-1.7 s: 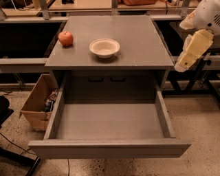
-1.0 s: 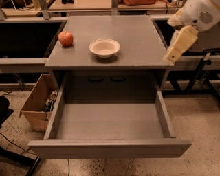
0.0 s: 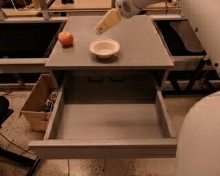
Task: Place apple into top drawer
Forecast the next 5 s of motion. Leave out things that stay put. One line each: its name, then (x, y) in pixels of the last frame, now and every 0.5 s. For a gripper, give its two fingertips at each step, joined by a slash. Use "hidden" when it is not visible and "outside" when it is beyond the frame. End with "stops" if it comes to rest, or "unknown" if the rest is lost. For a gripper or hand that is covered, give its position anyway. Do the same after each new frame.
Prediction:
red apple: (66, 39) (66, 39) (66, 39) (66, 39) (66, 39) (66, 39) (66, 39) (66, 38) (65, 38) (65, 38) (69, 33)
white gripper with yellow fingers: (97, 33)/(106, 10) (89, 36)/(100, 16) (81, 39)/(93, 23) (71, 44)/(81, 27) (63, 47)/(71, 29) (54, 47)/(63, 28) (54, 44)/(63, 26) (56, 43)/(64, 26) (58, 44)/(64, 29) (60, 45)/(65, 33) (64, 41)/(69, 28)

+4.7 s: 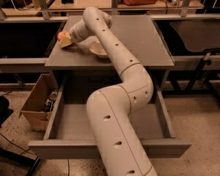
red apple: (65, 38) (71, 30) (76, 22) (89, 14) (114, 6) (132, 13) (136, 48) (140, 84) (133, 100) (122, 106) (110, 111)
white gripper with yellow fingers: (60, 45)/(65, 34) (66, 38)/(71, 25) (72, 31)/(77, 17) (84, 24)/(89, 10) (107, 17)/(113, 4) (123, 24)/(130, 11) (128, 58)/(133, 45) (133, 93)/(137, 79) (127, 109)/(131, 95) (117, 115)/(120, 100) (107, 122)/(109, 106)

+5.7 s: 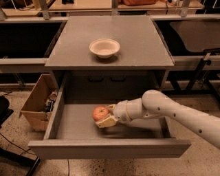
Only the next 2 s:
red apple: (101, 114) (102, 116) (103, 120) stops
white gripper with yellow fingers: (97, 125)/(101, 109) (98, 127)/(103, 107) (98, 133)/(109, 102) (103, 133)/(112, 100) (116, 133)/(123, 94)

